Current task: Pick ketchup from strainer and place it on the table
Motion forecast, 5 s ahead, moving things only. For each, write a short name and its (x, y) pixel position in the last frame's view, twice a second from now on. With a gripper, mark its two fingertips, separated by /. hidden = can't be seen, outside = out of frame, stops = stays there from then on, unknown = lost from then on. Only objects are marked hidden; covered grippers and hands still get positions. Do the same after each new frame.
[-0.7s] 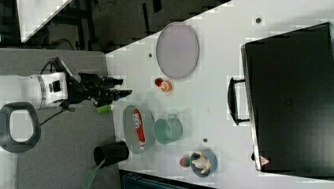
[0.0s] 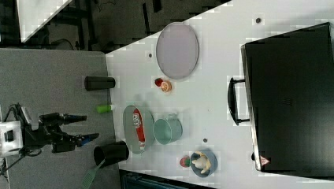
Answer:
red ketchup bottle: (139, 127) (139, 127) (139, 127) (139, 127) (139, 127) (139, 127) (138, 126) (134, 124) (122, 116) (110, 109) (134, 94)
black robot gripper: (87, 118)/(99, 135) (88, 123)/(99, 133) (95, 127)/(105, 131) (110, 129)/(120, 131) (124, 130)/(133, 130) (129, 129)/(136, 129) (133, 127)/(140, 127) (133, 124)/(139, 124) (120, 117)/(127, 118) (107, 110)/(114, 111) (130, 96)/(138, 98)

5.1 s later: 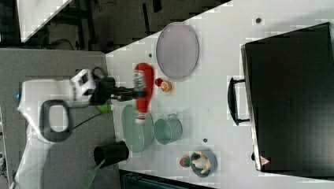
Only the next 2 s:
red ketchup bottle: (144, 90) (177, 98) (193, 104) (197, 108) (201, 112)
black robot gripper: (139, 92)/(147, 94) (172, 101)/(180, 104) (185, 104)/(195, 109) (183, 102)/(196, 108) (181, 100)/(197, 108)

